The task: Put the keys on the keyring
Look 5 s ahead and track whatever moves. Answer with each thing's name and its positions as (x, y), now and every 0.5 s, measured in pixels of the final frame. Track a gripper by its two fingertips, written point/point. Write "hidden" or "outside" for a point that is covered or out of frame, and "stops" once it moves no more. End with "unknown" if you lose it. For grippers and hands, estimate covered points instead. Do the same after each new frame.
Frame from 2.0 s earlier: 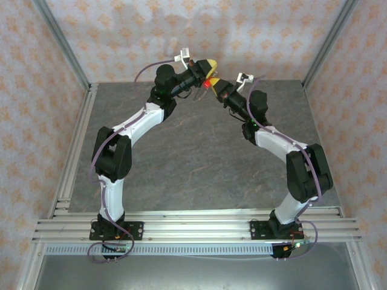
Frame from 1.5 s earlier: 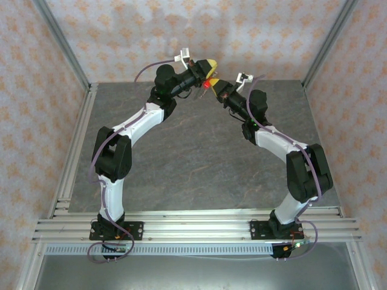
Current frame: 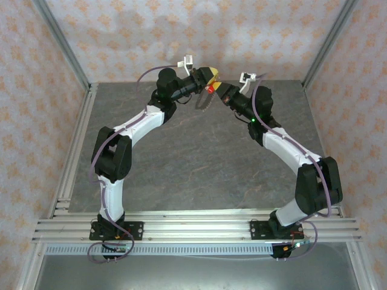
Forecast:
red-capped key: (210, 89) (210, 89) (211, 89) (212, 90) (213, 91) (217, 91) (222, 91) (223, 91) (222, 91) (221, 91) (220, 93)
metal key holder plate with rings: (206, 98) (206, 99) (207, 100) (210, 101) (214, 101) (218, 102) (221, 104) (222, 106) (221, 107) (220, 108) (218, 110)
robot's left gripper: (216, 73)/(217, 71) (216, 74)/(217, 71) (217, 74)/(218, 71) (218, 75)/(219, 73) (218, 75)/(218, 75) (217, 71)/(217, 71) (211, 78)/(213, 76) (204, 95)/(209, 90) (200, 102)/(208, 102) (200, 95)/(207, 89) (203, 96)/(203, 84)
robot's right gripper: (215, 85)/(215, 85) (215, 85)/(215, 85) (215, 85)/(215, 85) (216, 85)/(216, 85) (217, 85)/(217, 85) (218, 93)/(218, 93) (225, 91)/(225, 91) (227, 86)/(227, 86) (227, 87)/(227, 87) (225, 84)/(225, 84) (222, 86)/(222, 86)

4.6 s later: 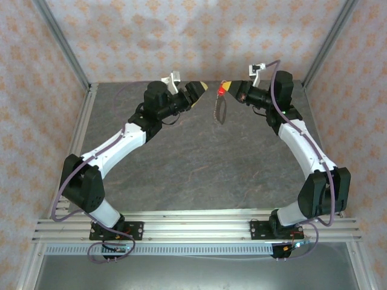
red-capped key: (221, 91) (219, 94) (218, 96) (216, 99) (216, 100) (216, 102) (219, 104) (221, 103) (221, 105) (222, 103) (224, 95)
metal key holder plate with rings: (220, 108) (218, 110) (216, 112) (214, 113) (215, 111) (216, 109) (216, 109) (215, 108) (217, 110) (231, 118) (221, 107)
robot's left gripper: (200, 94)/(206, 87) (204, 96)/(202, 84) (209, 99)/(206, 87) (214, 97)/(212, 88) (217, 96)/(215, 90) (216, 93)/(216, 93) (215, 93)/(215, 92) (212, 91)/(212, 91) (211, 88)/(211, 88) (207, 75)/(207, 75) (204, 84)/(208, 82)
robot's right gripper: (224, 86)/(224, 86) (222, 87)/(222, 87) (219, 92)/(219, 92) (218, 93)/(218, 93) (218, 94)/(218, 94) (218, 97)/(218, 97) (222, 98)/(222, 98) (223, 98)/(223, 98) (223, 99)/(223, 99) (225, 100)/(225, 100) (227, 90)/(227, 90)

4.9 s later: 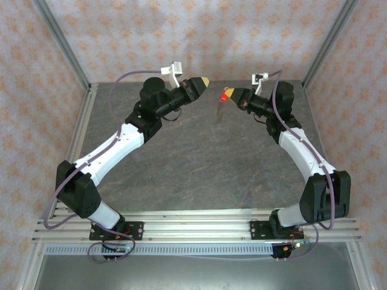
red-capped key: (224, 97) (224, 88) (225, 82) (225, 78) (226, 73) (226, 71) (226, 69) (222, 69) (221, 67) (222, 64) (221, 62)
metal key holder plate with rings: (221, 108) (222, 101) (221, 95) (220, 91) (218, 86) (227, 92) (229, 88) (220, 80) (221, 83) (224, 80) (225, 81)
robot's left gripper: (205, 81)/(207, 80) (201, 91)/(210, 87) (189, 96)/(207, 95) (187, 89)/(204, 93) (201, 73)/(207, 78) (212, 73)/(215, 77) (218, 70)/(221, 74) (223, 70)/(225, 75) (223, 67)/(225, 72) (223, 64)/(224, 67) (219, 61)/(219, 61)
robot's right gripper: (227, 93)/(227, 93) (228, 84)/(228, 84) (229, 79)/(229, 79) (230, 72)/(230, 72) (229, 70)/(229, 70) (229, 68)/(229, 68) (229, 66)/(229, 66) (225, 65)/(225, 65) (225, 63)/(225, 63) (226, 61)/(226, 61) (226, 59)/(226, 59)

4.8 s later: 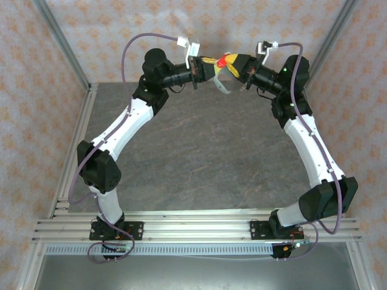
red-capped key: (221, 63) (221, 61) (223, 66) (226, 71) (226, 77) (224, 81) (219, 82) (220, 81) (223, 80) (226, 80) (224, 83)
metal key holder plate with rings: (227, 79) (223, 85) (222, 86) (222, 88) (225, 94) (221, 98) (215, 100) (220, 103) (223, 101) stops
robot's left gripper: (220, 62)/(220, 63) (218, 60)/(218, 60) (213, 53)/(213, 53) (212, 53)/(216, 61) (211, 61)/(214, 72) (215, 66)/(217, 76) (216, 69)/(217, 79) (220, 75)/(220, 82) (221, 77)/(221, 78) (221, 74)/(221, 74) (218, 75)/(218, 75)
robot's right gripper: (226, 60)/(226, 60) (226, 59)/(226, 59) (229, 64)/(229, 64) (230, 68)/(230, 68) (230, 74)/(230, 74) (228, 77)/(228, 77) (222, 78)/(222, 78) (220, 77)/(220, 77) (221, 76)/(221, 76) (237, 83)/(238, 85) (252, 85)/(255, 88)

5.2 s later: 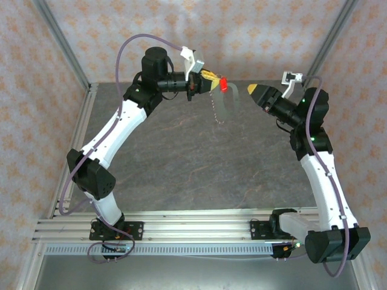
red-capped key: (223, 85) (222, 90) (223, 92) (225, 93) (227, 95) (228, 98) (229, 101) (230, 102) (230, 101) stops
metal key holder plate with rings: (225, 102) (221, 109) (220, 112) (220, 113) (221, 114) (224, 115) stops
robot's left gripper: (218, 79)/(218, 79) (218, 85)/(218, 85) (217, 83)/(217, 84) (222, 84)/(222, 85) (223, 83)/(224, 85) (224, 85)/(224, 85) (227, 91)/(227, 91) (227, 89)/(227, 89) (228, 90)/(228, 90) (227, 87)/(227, 88) (227, 87)/(227, 87)
robot's right gripper: (249, 87)/(253, 90) (233, 95)/(236, 96) (223, 103)/(224, 103) (226, 106)/(226, 106) (228, 106)/(228, 106) (229, 107)/(231, 107) (253, 87)/(259, 87) (233, 83)/(236, 83) (235, 81)/(237, 80) (233, 84)/(235, 83) (231, 86)/(231, 86)

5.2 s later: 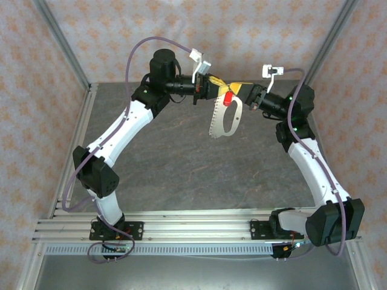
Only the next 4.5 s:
red-capped key: (227, 98) (226, 100) (224, 101) (225, 106) (224, 109) (225, 110) stops
metal key holder plate with rings: (226, 116) (228, 113) (231, 109) (221, 121) (221, 122) (225, 116) (228, 115) stops
robot's left gripper: (227, 87)/(227, 87) (216, 75)/(221, 82) (202, 73)/(212, 78) (212, 88)/(219, 92) (217, 91)/(221, 95) (226, 94)/(228, 99) (227, 102)/(228, 104) (228, 102)/(228, 102) (226, 100)/(226, 100) (226, 99)/(226, 99)
robot's right gripper: (231, 86)/(231, 86) (232, 86)/(232, 86) (232, 90)/(232, 90) (232, 97)/(232, 97) (232, 100)/(232, 100) (232, 100)/(232, 100) (232, 100)/(232, 100) (234, 99)/(236, 98) (237, 103)/(240, 104) (229, 107)/(232, 108)

